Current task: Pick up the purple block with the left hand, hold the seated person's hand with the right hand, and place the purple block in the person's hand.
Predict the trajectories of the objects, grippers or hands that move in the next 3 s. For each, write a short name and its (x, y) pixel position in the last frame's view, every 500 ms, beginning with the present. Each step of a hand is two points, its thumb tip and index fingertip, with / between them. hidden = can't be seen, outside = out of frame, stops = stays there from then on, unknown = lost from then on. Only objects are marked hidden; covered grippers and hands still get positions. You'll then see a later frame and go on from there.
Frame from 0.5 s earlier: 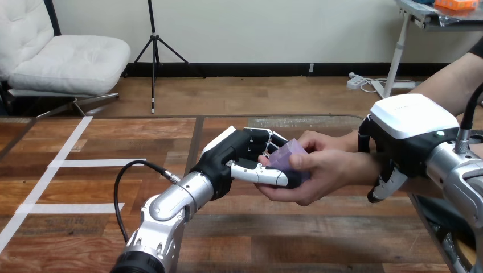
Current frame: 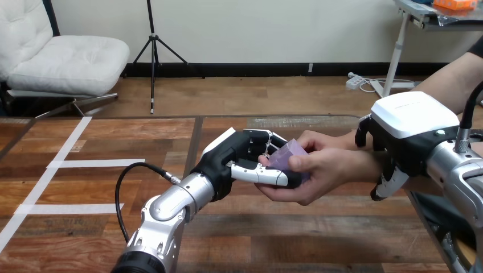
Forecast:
left robot hand: (301, 179)/(292, 146) (306, 180)/(299, 143) (308, 179)/(302, 138) (308, 177)/(300, 130) stops
right robot hand: (374, 198)/(359, 146) (374, 196)/(355, 139) (374, 195)/(352, 133) (375, 194)/(351, 126) (376, 192)/(350, 123) (372, 185)/(345, 114) (368, 177)/(344, 103)
human hand on the left: (291, 160)/(256, 185) (296, 161)/(259, 187) (299, 162)/(260, 187) (300, 161)/(260, 186) (302, 159)/(259, 184) (300, 158)/(259, 183) (300, 154)/(259, 181)

